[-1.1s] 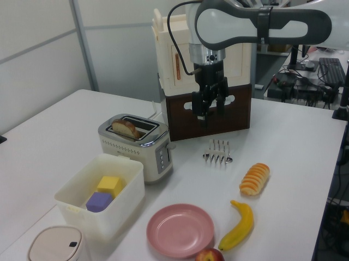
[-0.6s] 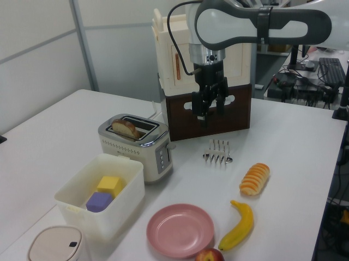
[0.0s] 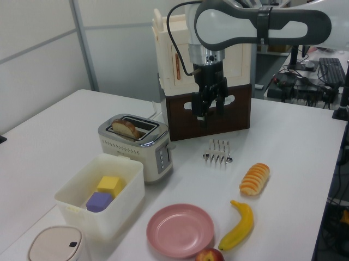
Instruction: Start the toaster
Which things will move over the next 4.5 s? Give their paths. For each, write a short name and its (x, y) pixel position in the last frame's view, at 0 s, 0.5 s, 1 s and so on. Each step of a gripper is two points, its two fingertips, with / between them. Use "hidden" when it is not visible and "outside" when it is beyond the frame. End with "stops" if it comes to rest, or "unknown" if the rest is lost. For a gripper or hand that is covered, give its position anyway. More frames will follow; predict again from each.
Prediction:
gripper: (220, 114)/(205, 127) (219, 116)/(204, 128) (208, 118)/(192, 130) (190, 113)/(175, 124) (178, 132)/(177, 132) (172, 146)/(172, 146) (173, 157)/(172, 157) (173, 148)/(173, 148) (194, 127)/(190, 132) (200, 120)/(188, 135)

